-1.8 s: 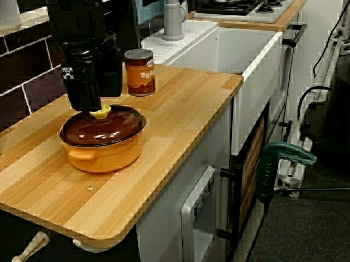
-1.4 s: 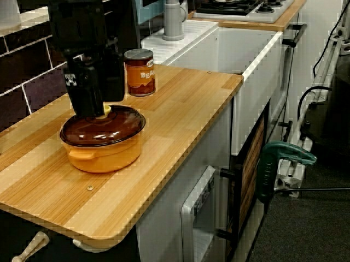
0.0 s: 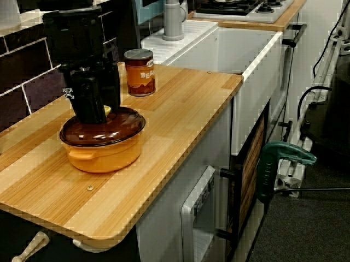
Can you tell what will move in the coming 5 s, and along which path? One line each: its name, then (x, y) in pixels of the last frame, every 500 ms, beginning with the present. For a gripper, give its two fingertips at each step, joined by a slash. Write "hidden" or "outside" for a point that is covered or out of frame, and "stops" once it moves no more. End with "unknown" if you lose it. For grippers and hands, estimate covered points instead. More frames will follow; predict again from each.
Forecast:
brown glass lid with yellow knob: (103, 126) (113, 108) (124, 89) (135, 75) (150, 77) (162, 84) (173, 96) (171, 105) (168, 113) (167, 117) (167, 117)
black robot gripper: (94, 122)/(109, 110) (105, 103)/(119, 93) (115, 85)/(129, 77) (127, 70)/(140, 64) (144, 72)/(156, 65) (157, 80)/(169, 72) (167, 92)/(178, 84) (164, 99)/(178, 89) (161, 106)/(177, 94) (151, 102)/(174, 91) (136, 89)/(169, 83)

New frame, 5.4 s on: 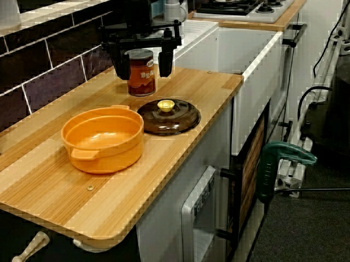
can of beans: (140, 73) (140, 73) (140, 73) (140, 73) (140, 73) (141, 72) (143, 71) (146, 70) (149, 68) stops
black robot gripper: (125, 79)/(165, 76) (112, 83)/(152, 78) (108, 82)/(147, 77) (116, 77)/(152, 71) (114, 76)/(148, 69) (120, 79)/(154, 71) (131, 81)/(165, 72) (139, 78)/(173, 68) (148, 75)/(182, 65) (154, 70)/(187, 59) (148, 56)/(178, 45)

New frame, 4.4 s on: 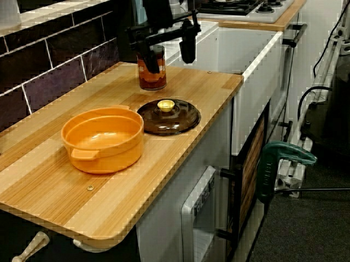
can of beans: (151, 67) (151, 67) (151, 67) (151, 67) (151, 67) (152, 67) (152, 67) (154, 68) (163, 71) (172, 74) (179, 77)
black robot gripper: (155, 73)/(189, 62) (149, 59)/(180, 48) (144, 45)/(171, 33) (140, 35)/(164, 22) (142, 40)/(159, 27) (137, 48)/(153, 36) (132, 56)/(147, 44) (130, 64)/(144, 52) (140, 71)/(155, 57) (151, 79)/(165, 62) (157, 77)/(174, 59)

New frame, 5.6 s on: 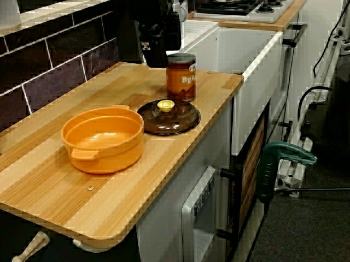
can of beans: (181, 77) (181, 77) (182, 76) (182, 76) (182, 76) (182, 76) (182, 76) (181, 75) (177, 70) (174, 65) (173, 62)
black robot gripper: (158, 67)/(173, 49) (153, 61)/(167, 44) (153, 64)/(172, 47) (156, 69)/(179, 52) (176, 84)/(202, 69) (184, 93)/(211, 79) (179, 96)/(209, 84) (175, 96)/(206, 85) (171, 87)/(200, 77) (168, 78)/(195, 70) (167, 74)/(194, 65)

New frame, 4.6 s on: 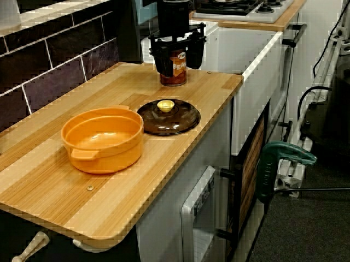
can of beans: (173, 64) (173, 61) (173, 58) (144, 61) (135, 60) stops
orange pot: (103, 140) (103, 140) (103, 140) (103, 140) (103, 140) (103, 140) (103, 140) (102, 140) (97, 143) (92, 146) (87, 150)
black robot gripper: (167, 76)/(194, 68) (167, 73)/(194, 65) (168, 70)/(193, 61) (165, 82)/(190, 71) (163, 78)/(189, 64) (153, 74)/(180, 59) (127, 93)/(161, 78) (105, 115)/(146, 100) (109, 126)/(143, 116) (113, 137)/(141, 132) (118, 147)/(139, 147)

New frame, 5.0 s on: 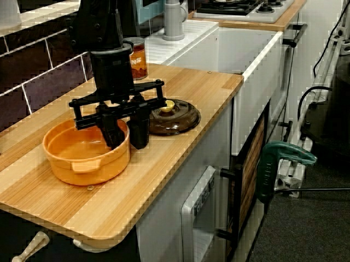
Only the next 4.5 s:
orange pot: (87, 150) (82, 145) (77, 126) (82, 94) (98, 67) (113, 40) (128, 13) (146, 13) (166, 31) (182, 45)
black robot gripper: (118, 147)/(139, 147) (116, 137)/(132, 135) (111, 115)/(127, 112) outside outside outside outside outside outside (206, 41)/(219, 43)

